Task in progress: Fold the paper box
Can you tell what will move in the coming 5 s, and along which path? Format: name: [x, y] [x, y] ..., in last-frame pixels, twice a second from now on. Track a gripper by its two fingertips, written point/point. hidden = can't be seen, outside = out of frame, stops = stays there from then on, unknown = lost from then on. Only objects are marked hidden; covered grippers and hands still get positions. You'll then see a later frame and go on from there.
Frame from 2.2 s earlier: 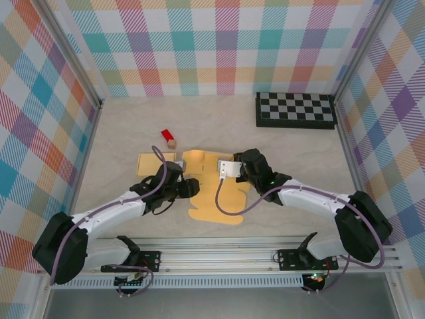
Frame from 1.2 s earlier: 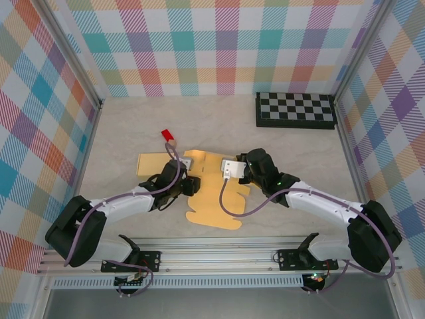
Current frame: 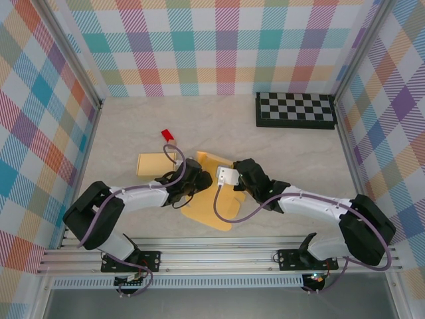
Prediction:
unfolded yellow paper box: [215, 190] [213, 192] [212, 193] [213, 196] [218, 200] [223, 203] [225, 204] [225, 207] [224, 209] [223, 204] [223, 203]
robot's left gripper: [202, 182]/[209, 179] [205, 182]/[212, 177] [205, 183]/[213, 178] [195, 173]/[205, 171] [162, 162]/[174, 160] [160, 185]/[170, 184] [177, 190]/[186, 192] [187, 191]/[197, 195] [195, 193]/[205, 198] [186, 172]/[199, 177] [192, 174]/[205, 178]
robot's right gripper: [232, 167]/[233, 167] [234, 174]/[234, 174] [234, 176]/[234, 176] [235, 175]/[235, 175] [230, 169]/[230, 169] [229, 173]/[229, 173] [228, 176]/[228, 176] [226, 180]/[226, 180] [225, 183]/[225, 183] [223, 170]/[223, 170] [225, 170]/[225, 170]

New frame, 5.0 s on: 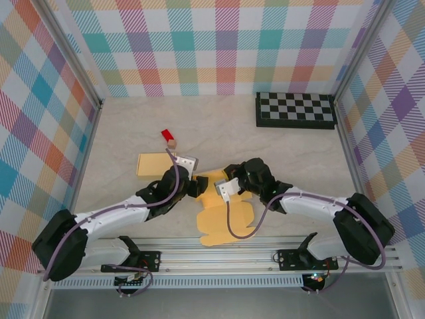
unfolded yellow paper box: [223, 203] [220, 191] [224, 184] [224, 178] [222, 172] [222, 168] [223, 166] [226, 165] [231, 166] [232, 169] [230, 178]
robot's left gripper: [192, 173]/[205, 177] [184, 175]/[205, 179] [181, 169]/[202, 175] [196, 163]/[196, 163] [194, 152]/[195, 152] [199, 137]/[199, 137] [201, 138]/[201, 138] [201, 137]/[202, 137] [189, 132]/[198, 134] [184, 153]/[191, 153] [178, 166]/[185, 167]
robot's right gripper: [224, 170]/[224, 170] [230, 162]/[230, 162] [239, 152]/[239, 152] [237, 157]/[237, 152] [226, 132]/[233, 103] [232, 140]/[236, 126] [232, 139]/[233, 133] [234, 138]/[235, 134] [240, 136]/[240, 136] [232, 139]/[232, 139] [232, 151]/[232, 151]

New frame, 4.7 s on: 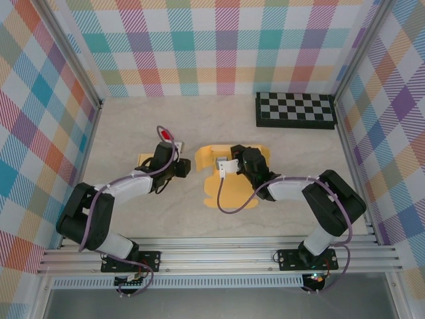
unfolded yellow paper box: [232, 173] [229, 181] [231, 183] [229, 185] [230, 186] [231, 187] [230, 187] [229, 187] [229, 188] [229, 190] [231, 194]
robot's left gripper: [180, 162]/[187, 163] [182, 168]/[190, 169] [195, 171]/[204, 174] [195, 172]/[206, 176] [200, 173]/[211, 178] [204, 174]/[216, 179] [198, 173]/[211, 176] [202, 174]/[215, 177] [205, 173]/[217, 176] [210, 173]/[222, 178] [189, 175]/[204, 183]
robot's right gripper: [232, 148]/[232, 147] [230, 155]/[230, 155] [228, 156]/[228, 156] [227, 159]/[227, 159] [233, 159]/[233, 159] [234, 162]/[234, 162] [233, 163]/[233, 163] [232, 164]/[232, 164] [233, 166]/[233, 166] stops

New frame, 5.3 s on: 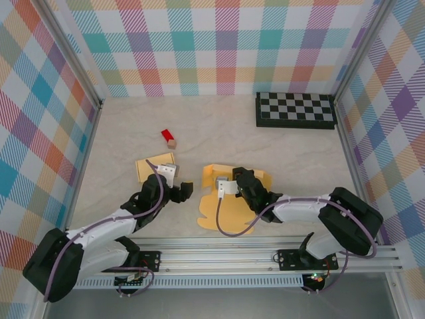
robot's left gripper: [173, 178]/[190, 182] [188, 176]/[202, 181] [202, 176]/[213, 182] [205, 178]/[217, 184] [206, 179]/[217, 185] [210, 180]/[220, 186] [215, 183]/[225, 189] [215, 181]/[225, 186] [218, 178]/[226, 182] [206, 179]/[217, 186] [182, 182]/[196, 187]

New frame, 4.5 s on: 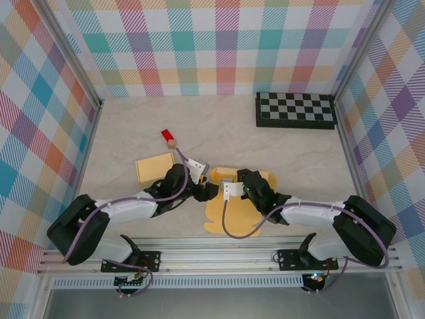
unfolded yellow paper box: [238, 198] [238, 196] [238, 199] [239, 203] [240, 203] [240, 203] [240, 203] [233, 191] [225, 175] [216, 160] [218, 164]
robot's left gripper: [206, 179]/[218, 186] [182, 182]/[196, 187] [195, 183]/[206, 188] [202, 184]/[212, 190] [207, 184]/[217, 189] [210, 185]/[220, 190] [212, 188]/[221, 193] [210, 190]/[220, 196] [190, 195]/[203, 200] [158, 167]/[174, 165] [168, 159]/[182, 158]
robot's right gripper: [239, 172]/[239, 172] [240, 169]/[240, 169] [236, 176]/[236, 176] [235, 176]/[235, 176] [235, 176]/[235, 176] [236, 176]/[236, 176] [236, 176]/[236, 176] [236, 176]/[236, 176] [235, 175]/[235, 175] [215, 136]/[215, 136] [215, 149]/[215, 149]

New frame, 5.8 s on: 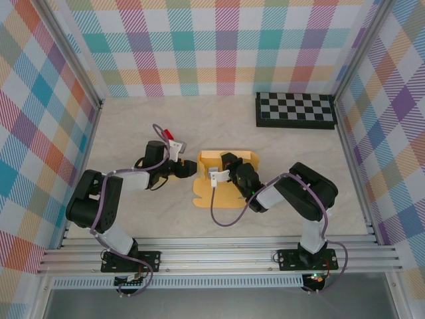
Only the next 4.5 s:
unfolded yellow paper box: [224, 177] [224, 177] [224, 177] [225, 176] [225, 176] [225, 175] [221, 173] [217, 171] stops
robot's left gripper: [190, 163]/[198, 166] [196, 165]/[206, 168] [199, 165]/[210, 170] [203, 162]/[215, 167] [204, 161]/[215, 164] [206, 159]/[208, 160] [204, 157]/[205, 158] [196, 155]/[198, 155] [197, 155]/[198, 155] [192, 163]/[198, 165]
robot's right gripper: [223, 154]/[223, 154] [224, 154]/[224, 154] [224, 154]/[224, 154] [224, 154]/[224, 153] [225, 153]/[225, 153] [225, 152]/[225, 152] [225, 153]/[225, 152] [229, 140]/[235, 132] [227, 148]/[234, 144] [228, 147]/[235, 143]

